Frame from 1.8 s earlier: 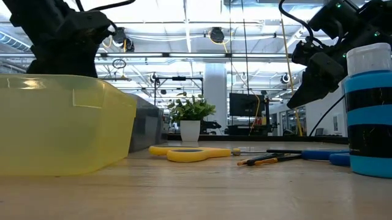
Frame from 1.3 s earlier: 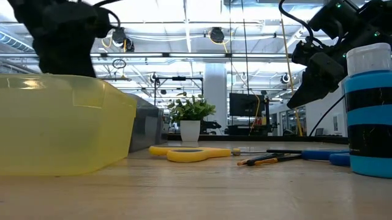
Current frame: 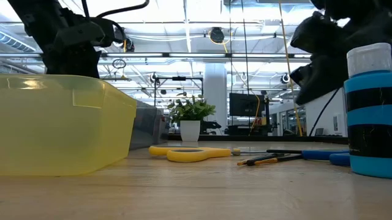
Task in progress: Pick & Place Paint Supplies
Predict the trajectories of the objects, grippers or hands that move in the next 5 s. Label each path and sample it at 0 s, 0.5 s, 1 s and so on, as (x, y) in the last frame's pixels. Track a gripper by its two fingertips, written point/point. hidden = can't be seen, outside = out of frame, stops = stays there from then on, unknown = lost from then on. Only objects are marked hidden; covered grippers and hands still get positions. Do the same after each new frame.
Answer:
black paintbrush with orange ferrule: (312, 152) (300, 151) (287, 150) (274, 149) (275, 149) (275, 148) (272, 147) (255, 142) (239, 122) (239, 118) (239, 117)
blue-handled scissors: (346, 156) (352, 157) (358, 157) (364, 157) stops
robot's left gripper: (100, 105)/(105, 103) (101, 105)/(105, 103) (106, 106)/(112, 104) (107, 105)/(113, 103) (109, 104)/(114, 102) (114, 102)/(119, 99) (114, 102)/(120, 99) (114, 102)/(120, 99) (121, 98)/(127, 94) (148, 75)/(153, 67) (204, 65)/(207, 55)
robot's right gripper: (296, 106)/(296, 106) (343, 148)/(343, 148) (315, 161)/(315, 161) (278, 132)/(278, 132) (310, 152)/(306, 151) (314, 149)/(314, 149) (318, 154)/(318, 154) (295, 141)/(295, 141) (274, 90)/(274, 90) stops

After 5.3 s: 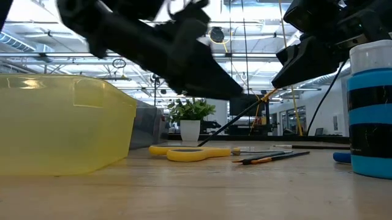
black paintbrush with orange ferrule: (239, 117) (236, 116) (174, 58) hidden hidden hidden hidden hidden hidden hidden hidden
robot's left gripper: (234, 96)/(243, 91) (245, 120)/(250, 122) (206, 54)/(206, 54) (69, 83)/(67, 83) (54, 105)/(36, 101) (138, 47)/(127, 38) (178, 48)/(178, 40) (178, 52)/(177, 42) (177, 52)/(177, 42) (190, 45)/(191, 34) (190, 46)/(191, 36)
robot's right gripper: (273, 88)/(273, 88) (272, 88)/(272, 88) (258, 25)/(258, 25) outside outside (279, 90)/(279, 90) (280, 143)/(278, 141) (288, 167)/(287, 165) (273, 149)/(273, 149) (247, 76)/(247, 76) (271, 147)/(269, 144)

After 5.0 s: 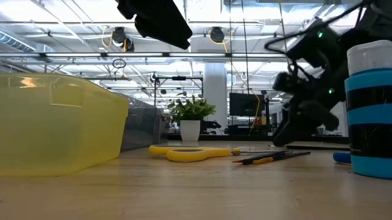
black paintbrush with silver ferrule: (311, 147) (310, 146) (259, 104) (271, 71) (304, 108) (331, 150) (331, 150) (335, 150) (327, 150) (307, 114) (290, 84)
robot's left gripper: (190, 46)/(191, 36) (190, 47)/(191, 36) (192, 46)/(194, 35) (207, 43)/(213, 33) (220, 62)/(228, 55) (249, 63)/(257, 55) (248, 71)/(255, 63) (247, 73)/(254, 66) (247, 73)/(254, 66) (243, 47)/(249, 36) (246, 35)/(253, 22)
robot's right gripper: (271, 147)/(269, 144) (292, 170)/(291, 170) (242, 108)/(242, 108) (226, 10)/(226, 10) (228, 2)/(228, 2) (275, 82)/(271, 85) (299, 145)/(295, 143) (338, 159)/(333, 157) (362, 179)/(361, 178) (288, 114)/(288, 114) (260, 52)/(260, 52)

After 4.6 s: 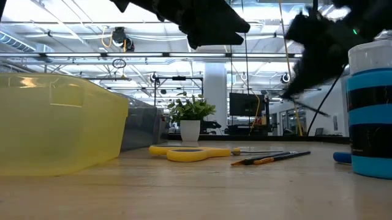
black paintbrush with silver ferrule: (303, 105) (287, 79) (271, 52) (261, 37) hidden (45, 32) (54, 49) hidden hidden hidden hidden
robot's left gripper: (243, 42)/(248, 30) (244, 37)/(251, 26) (251, 14)/outside (249, 17)/(250, 16) outside outside (63, 35)/(56, 30) (67, 55)/(42, 44) (126, 18)/outside (166, 43)/(159, 23) (173, 64)/(167, 49)
robot's right gripper: (281, 99)/(281, 99) (259, 47)/(259, 47) (254, 33)/(254, 33) (254, 32)/(254, 32) (256, 32)/(254, 37) (254, 28)/(253, 34) (255, 29)/(253, 35) (255, 30)/(254, 36) (247, 34)/(241, 43) (238, 28)/(232, 38) outside

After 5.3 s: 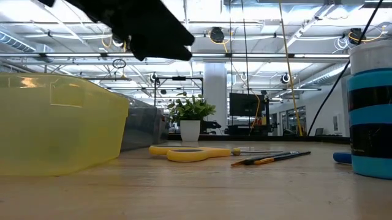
yellow paint bottle with white cap: hidden hidden hidden hidden hidden (357, 142) (347, 142) (339, 142) (313, 97) (277, 45) (253, 32)
blue-handled scissors: (364, 157) (364, 157) (364, 157) (365, 157) (368, 156) (363, 155) (355, 155) (347, 155) (341, 154) stops
robot's left gripper: (192, 56)/(193, 41) (197, 65)/(199, 51) (197, 67)/(199, 53) (200, 71)/(204, 60) (200, 72)/(204, 59) (200, 72)/(204, 59) (200, 72)/(204, 59) (201, 71)/(204, 59) (206, 62)/(211, 49) (225, 22)/(228, 1) (228, 25)/(232, 2)
robot's right gripper: outside outside outside outside outside (366, 149)/(372, 149) (374, 133)/(377, 142) (375, 160)/(375, 165) (328, 112)/(328, 116) (280, 55)/(277, 62) (252, 45)/(249, 53)

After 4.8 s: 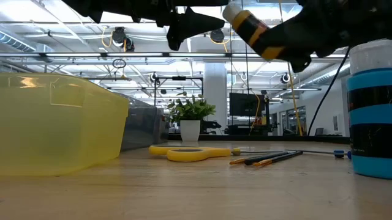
robot's left gripper: (225, 22)/outside (236, 25)/(240, 3) (228, 16)/(230, 3) (149, 41)/(153, 38) (125, 97)/(130, 96) (120, 110)/(125, 109) (121, 107)/(133, 103) (132, 90)/(143, 81) stops
robot's right gripper: (257, 44)/(254, 51) (253, 44)/(250, 52) (256, 45)/(250, 57) (271, 47)/(262, 62) (271, 49)/(263, 63) (271, 49)/(263, 63) (267, 33)/(259, 48) (281, 36)/(268, 48) (335, 6)/(302, 27) outside/(360, 76) outside/(336, 84)

